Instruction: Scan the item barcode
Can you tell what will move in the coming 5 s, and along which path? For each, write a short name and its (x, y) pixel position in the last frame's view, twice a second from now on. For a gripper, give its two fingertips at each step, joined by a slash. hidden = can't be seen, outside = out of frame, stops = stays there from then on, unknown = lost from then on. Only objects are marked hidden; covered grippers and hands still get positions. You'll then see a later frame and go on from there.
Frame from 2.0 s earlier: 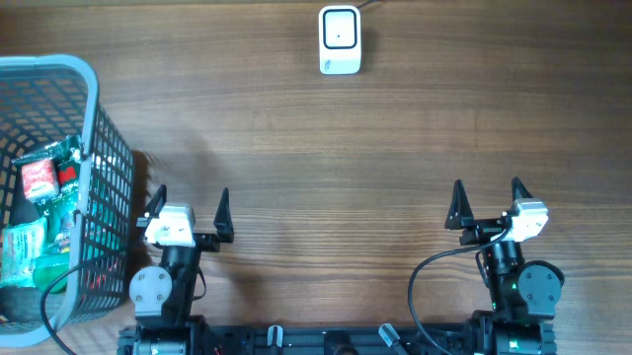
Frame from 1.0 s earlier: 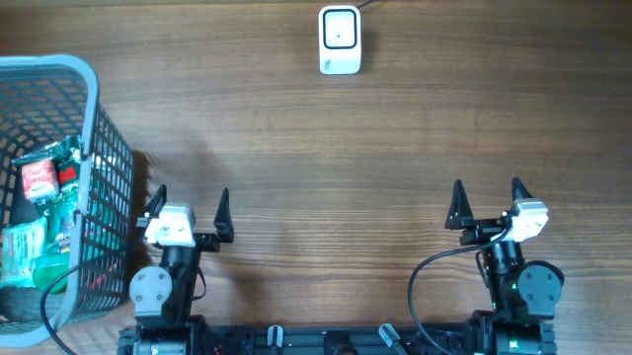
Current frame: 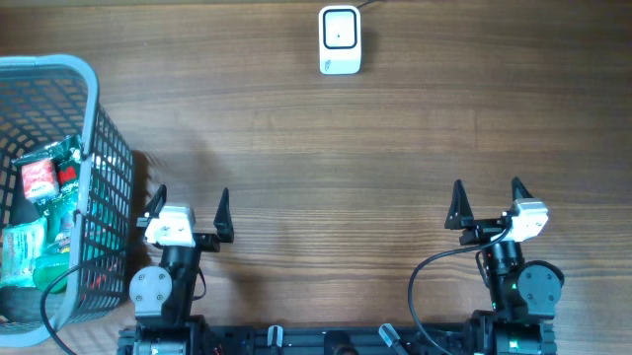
green 3M glove package: (57, 202) (57, 202) (57, 202) (57, 202) (57, 202) (57, 202) (57, 202) (57, 196) (18, 170) (4, 160) (28, 108)
jar with green lid: (52, 271) (52, 271) (52, 271) (52, 271) (52, 271) (52, 271) hidden hidden (44, 251) stops
robot's left gripper: (166, 184)/(222, 189) (181, 178)/(236, 191) (160, 108)/(225, 144) outside/(45, 60) outside (47, 262)/(44, 204) (76, 270)/(73, 217) (82, 241)/(83, 217) (1, 146)/(1, 146) outside (8, 101)/(8, 101)

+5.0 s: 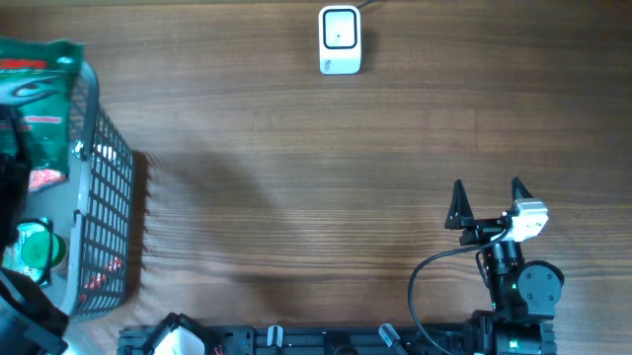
green 3M glove package: (28, 108) (197, 173) (327, 186) (363, 193) stops
jar with green lid: (44, 251) hidden (44, 251) (44, 251) hidden (44, 251) hidden (53, 223) (65, 214) hidden hidden
robot's left gripper: (8, 101)/(8, 101) (196, 174)/(196, 174) (331, 196)/(331, 196) (260, 158)/(308, 149) (6, 224)/(7, 156) (60, 267)/(21, 229) (59, 264)/(16, 239) (62, 266)/(24, 238) (31, 245)/outside (85, 224)/(59, 186) (85, 246)/(68, 218)

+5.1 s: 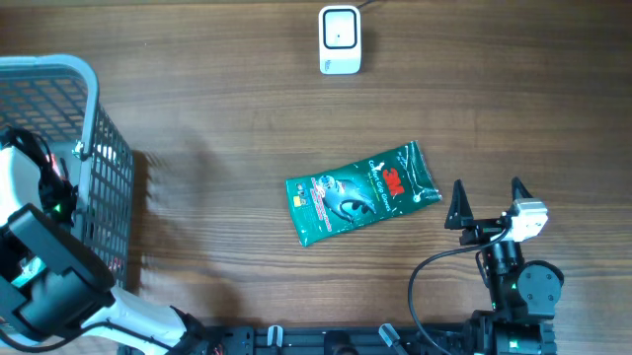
jar with green lid: hidden (54, 189) (112, 180) (208, 163) (273, 162) (293, 170) stops
robot's left gripper: (81, 242)/(69, 221) (68, 230)/(60, 206) outside (176, 149)/(191, 116) (254, 159)/(276, 141) (277, 168)/(296, 149) (219, 109)/(257, 70) outside/(2, 115) (16, 254)/(5, 200) (29, 261)/(50, 217) (17, 263)/(35, 228)

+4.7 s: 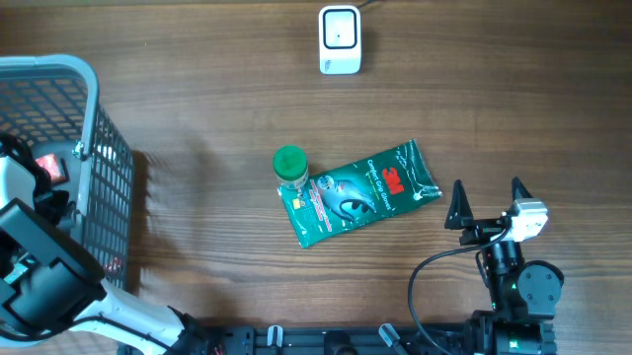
light teal wipes pack: (23, 253) (23, 253) hidden hidden (358, 185) (367, 193) (366, 186) stops
robot's left gripper: (21, 261)/(43, 219) (26, 253)/(26, 252) outside (202, 152)/(202, 152) (372, 187)/(372, 187) (359, 188)/(372, 187) (353, 127)/(395, 130) (81, 102)/(131, 48) (23, 249)/outside (74, 278)/(47, 235) (86, 297)/(67, 255)

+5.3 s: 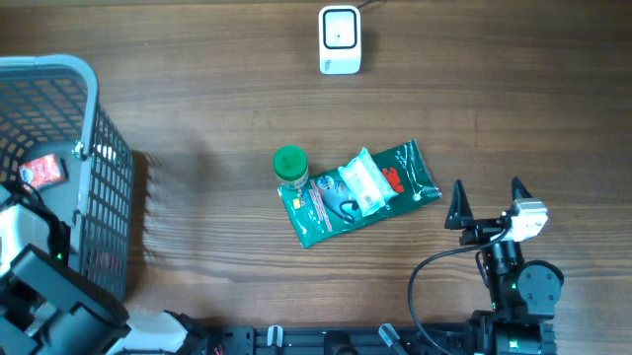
red coffee stick sachet: (83, 271) (62, 246) (69, 170) (245, 141) (286, 170) (327, 198) (336, 204) stops
small green and white gum pack: (95, 151) (95, 151) (95, 151) (95, 151) hidden hidden hidden (95, 151) (95, 151) hidden (85, 184)
robot's left gripper: (74, 281)/(64, 261) (58, 261)/(58, 261) outside (303, 141)/(303, 141) (345, 191)/(350, 191) (222, 71)/(283, 51) outside/(3, 109) (40, 182)/(65, 137) (63, 178)/(90, 138) (84, 191)/(88, 185) (54, 177)/(60, 169)

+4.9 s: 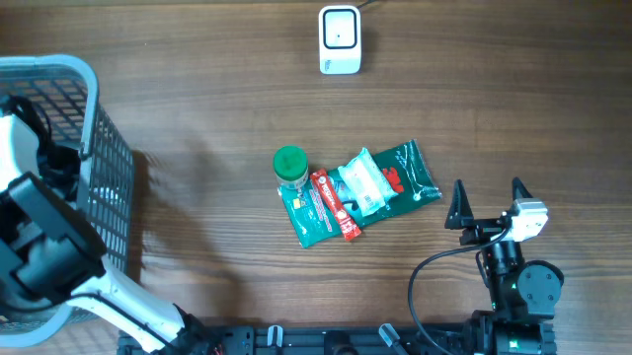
small green and white gum pack: (97, 194) (37, 141) (210, 172) (228, 180) stops
small red and pink packet: hidden (42, 173) (42, 173) (42, 173) hidden hidden (42, 173) (57, 173) (71, 174) (80, 180) hidden
robot's left gripper: (75, 194)/(81, 187) outside (186, 152)/(193, 145) (228, 192)/(258, 170) outside (10, 196)/outside (56, 203)/(37, 169) (54, 176)/(54, 176) (13, 152)/(13, 152) (41, 203)/(37, 153) (82, 195)/(90, 154)

